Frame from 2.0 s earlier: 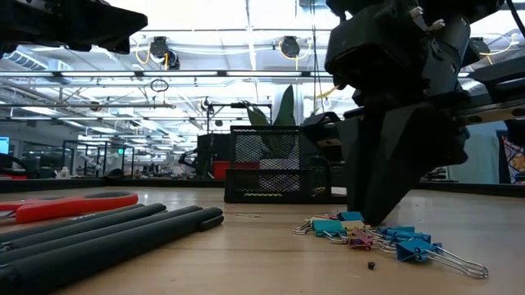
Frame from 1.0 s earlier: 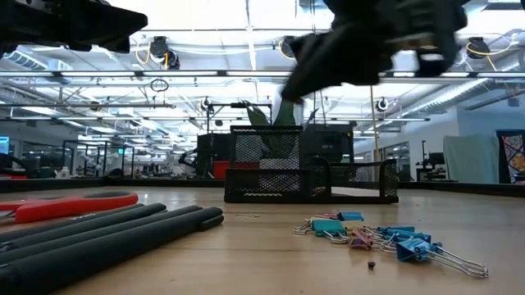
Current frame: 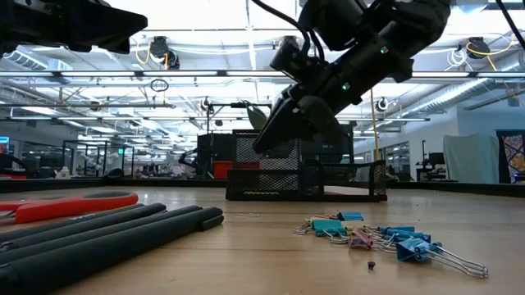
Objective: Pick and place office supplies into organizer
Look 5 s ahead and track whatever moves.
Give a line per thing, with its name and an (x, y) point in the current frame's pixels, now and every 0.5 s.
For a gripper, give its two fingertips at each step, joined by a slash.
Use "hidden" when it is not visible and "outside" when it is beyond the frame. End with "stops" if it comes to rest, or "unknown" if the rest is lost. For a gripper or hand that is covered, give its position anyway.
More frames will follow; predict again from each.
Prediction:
small pink binder clip: (261, 156) (259, 171) (257, 185) stops
small yellow binder clip: (317, 221) (317, 221) (317, 221) (317, 221) (317, 221) (317, 221) (317, 221) (317, 221) (317, 221) (323, 222) (329, 222)
teal binder clip: (323, 228) (323, 228) (323, 228) (323, 228) (323, 228) (323, 228) (323, 228) (323, 228) (323, 228) (331, 228) (338, 228)
robot's left gripper: (146, 19)/(145, 18) (146, 19)/(145, 19) (146, 19)/(145, 18) (146, 19)/(145, 18) (155, 44)/(153, 43) (245, 50)/(244, 49) (290, 95)/(286, 91) (361, 139)/(369, 125) (328, 171)/(326, 169) (315, 185)/(308, 184) (307, 219)/(303, 226)
robot's right gripper: (257, 144)/(257, 142) (257, 126)/(257, 122) (313, 19)/(311, 19) (370, 9)/(370, 9) (378, 45)/(378, 45) (369, 59)/(369, 59) (373, 46)/(373, 46) (376, 39)/(376, 39) (376, 42)/(376, 42) stops

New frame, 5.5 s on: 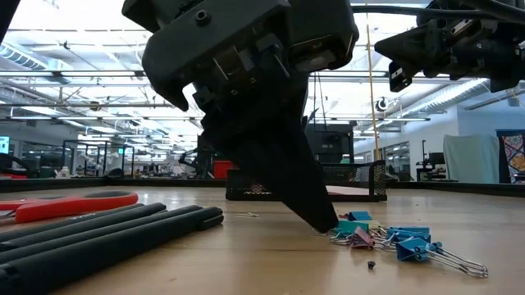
small pink binder clip: (345, 216) (354, 217) (363, 218) (367, 218) (367, 218) (367, 218) (367, 218) (354, 218) (353, 219) (353, 219) (347, 209)
small yellow binder clip: (335, 222) (338, 224) (341, 226) (315, 217) (294, 200) stops
blue binder clip: (358, 216) (373, 218) (387, 219) stops
yellow binder clip: (369, 225) (373, 227) (377, 228) stops
large blue binder clip: (428, 255) (438, 259) (447, 264) (451, 265) stops
large blue binder clip: (404, 239) (418, 243) (432, 246) (437, 247) stops
robot's left gripper: (320, 227)/(322, 237) (319, 230)/(320, 237) (335, 228)/(335, 228) (323, 175)/(322, 175) (330, 120)/(330, 120) (368, 165)/(370, 161) (369, 203)/(370, 203) (367, 220)/(369, 226) (346, 231)/(343, 240) (339, 234)/(337, 241) (347, 225)/(345, 228)

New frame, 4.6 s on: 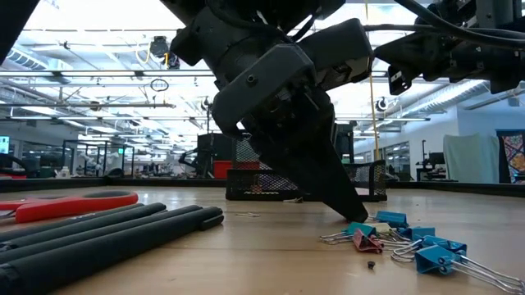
small pink binder clip: (353, 219) (346, 207) (321, 120) (278, 119) (263, 158) (255, 177) (262, 187) stops
robot's left gripper: (339, 235)/(338, 240) (347, 209)/(345, 213) (316, 90)/(315, 90) (279, 119)/(280, 120) (261, 162)/(262, 164) (259, 169)/(260, 171) (271, 159)/(273, 163) (308, 86)/(307, 79) (343, 53)/(347, 28) (285, 130)/(281, 133) (213, 67)/(213, 67)
robot's right gripper: (375, 50)/(375, 50) (375, 49)/(375, 50) (374, 51)/(374, 51) (374, 51)/(374, 51) (374, 51)/(374, 51) (374, 51)/(374, 51) (374, 51)/(374, 51) (374, 52)/(374, 52) (374, 53)/(374, 53) (375, 63)/(375, 63) (377, 61)/(377, 61)

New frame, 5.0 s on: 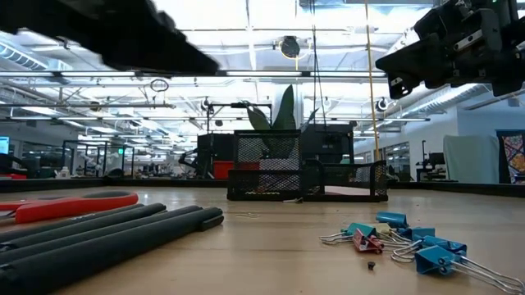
blue binder clip: (390, 219) (390, 219) (390, 219) (390, 219) (390, 219) (389, 219) (387, 218) (386, 218) (347, 167) (308, 116) (275, 88)
robot's left gripper: (213, 67)/(213, 67) (209, 82)/(209, 82) (212, 88)/(212, 88) (212, 90)/(211, 90) (214, 86)/(213, 86) (220, 73)/(218, 72) (222, 74)/(220, 73) (221, 76)/(219, 75) (221, 80)/(220, 79) (220, 84)/(218, 83) (220, 84)/(218, 84)
robot's right gripper: (377, 61)/(377, 61) (434, 50)/(432, 51) (459, 81)/(418, 91) (430, 136)/(375, 137) (426, 172)/(363, 170) (418, 220)/(356, 212) (399, 224)/(354, 218) (380, 216)/(366, 213) (314, 39)/(309, 41) (290, 53)/(288, 55) (270, 79)/(270, 81)

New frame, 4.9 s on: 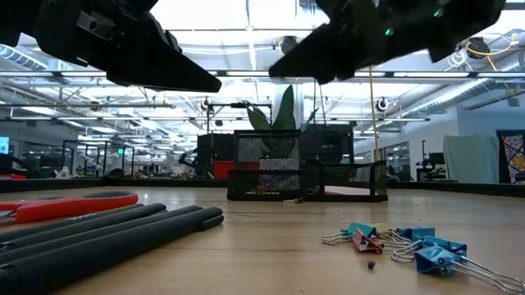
blue binder clip: (276, 75) (268, 133) (262, 164) (262, 187) stops
robot's left gripper: (220, 84)/(218, 83) (219, 86)/(217, 85) (218, 88)/(217, 87) (218, 89)/(216, 88) (218, 89)/(216, 88) (218, 87)/(217, 86) (238, 96)/(235, 93) (262, 69)/(258, 67) (277, 80)/(276, 79) (382, 133)/(390, 129) (350, 183)/(372, 184)
robot's right gripper: (273, 71)/(272, 73) (264, 136)/(264, 136) (261, 155)/(261, 154) (261, 155)/(262, 154) (278, 73)/(276, 76) (383, 35)/(380, 36) (374, 83)/(374, 83) (408, 59)/(408, 59) (416, 31)/(416, 31) (417, 32)/(417, 32) (422, 31)/(422, 31)

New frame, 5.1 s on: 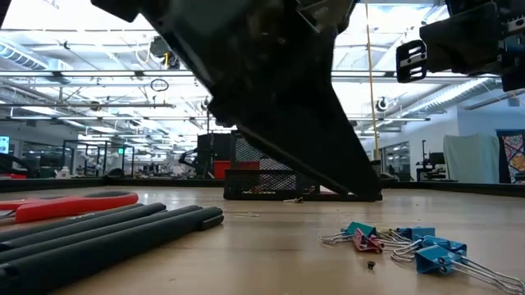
teal binder clip: (354, 232) (353, 233) (353, 234) (353, 233) (350, 230) (348, 223) (336, 182) (302, 119) (275, 127) (261, 160) (254, 177)
pink binder clip: (368, 241) (385, 242) (395, 243) stops
large blue binder clip: (437, 247) (454, 250) (464, 252) stops
blue binder clip: (413, 234) (413, 234) (413, 234) (413, 234) (415, 234) (422, 235) (427, 235) stops
robot's left gripper: (350, 185)/(370, 186) (342, 228)/(360, 245) (326, 235)/(341, 254) (329, 239)/(350, 253) (322, 246)/(330, 255) (333, 244)/(334, 247) (354, 146)/(356, 146) (301, 100)/(302, 101) (268, 129)/(269, 131) (255, 153)/(255, 154) (251, 165)/(251, 167)

